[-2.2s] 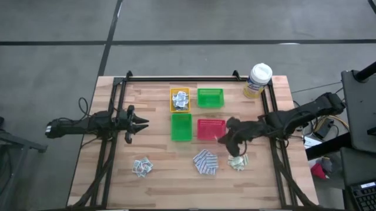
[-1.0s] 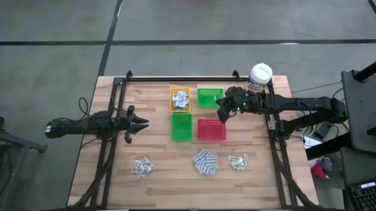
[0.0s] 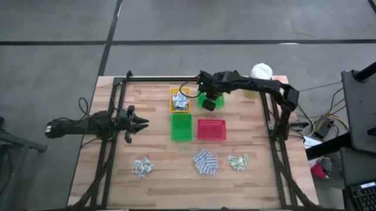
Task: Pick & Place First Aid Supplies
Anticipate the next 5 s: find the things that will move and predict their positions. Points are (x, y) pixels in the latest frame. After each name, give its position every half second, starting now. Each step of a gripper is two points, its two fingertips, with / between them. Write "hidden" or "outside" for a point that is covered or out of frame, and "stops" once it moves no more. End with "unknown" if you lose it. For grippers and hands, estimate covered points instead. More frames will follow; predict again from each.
robot's right gripper: (209, 96)/(209, 95) (212, 99)/(212, 98) (211, 100)/(212, 97) (214, 101)/(215, 98) (232, 119)/(235, 117) (249, 141)/(252, 139) (245, 154)/(248, 152) (248, 157)/(252, 156) (247, 158)/(251, 157) stops

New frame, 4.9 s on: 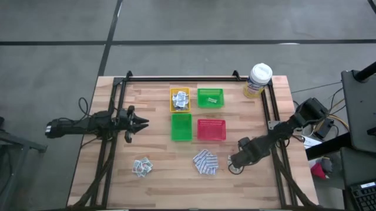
robot's right gripper: (246, 160)/(249, 159) (247, 160)/(249, 159) (250, 158)/(250, 158) (252, 158)/(252, 158) (252, 157)/(252, 157) (249, 161)/(252, 160) (248, 161)/(252, 159) (248, 161)/(251, 160) (250, 160)/(251, 159) (250, 161)/(251, 160) (233, 140)/(233, 140)

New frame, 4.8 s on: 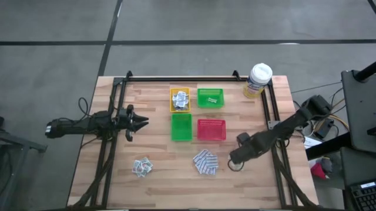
robot's right gripper: (244, 155)/(245, 154) (222, 122)/(223, 122) (213, 99)/(213, 98) (210, 97)/(211, 97) (211, 101)/(211, 100) (210, 100)/(211, 98) (219, 105)/(220, 103) (235, 124)/(236, 122) (234, 150)/(235, 148) (234, 159)/(234, 157) (233, 160)/(233, 158)

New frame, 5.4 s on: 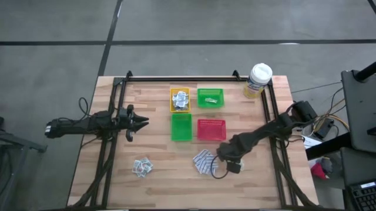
robot's right gripper: (233, 159)/(233, 158) (232, 157)/(232, 156) (234, 156)/(234, 155) (234, 156)/(235, 154) (235, 155)/(235, 155) (234, 154)/(234, 154) (219, 126)/(219, 126) (216, 95)/(216, 95) (207, 97)/(207, 97) stops

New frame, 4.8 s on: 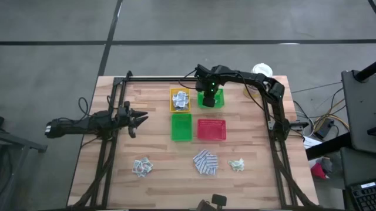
robot's right gripper: (206, 98)/(206, 98) (208, 100)/(208, 99) (208, 100)/(208, 98) (208, 100)/(208, 98) (208, 100)/(208, 98) (209, 100)/(209, 99) (220, 108)/(220, 106) (243, 135)/(244, 133) (242, 152)/(243, 151) (242, 161)/(243, 159) (242, 162)/(243, 160)

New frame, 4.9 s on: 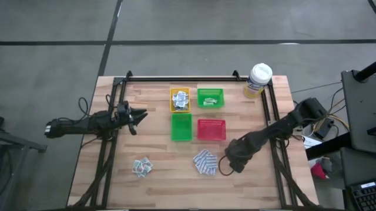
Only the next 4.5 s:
robot's right gripper: (242, 162)/(243, 160) (242, 161)/(243, 160) (243, 155)/(244, 153) (242, 155)/(243, 154) (243, 156)/(244, 154) (240, 157)/(241, 156) (240, 157)/(241, 155) (240, 156)/(240, 155) (243, 154)/(244, 153) (241, 151)/(241, 150)

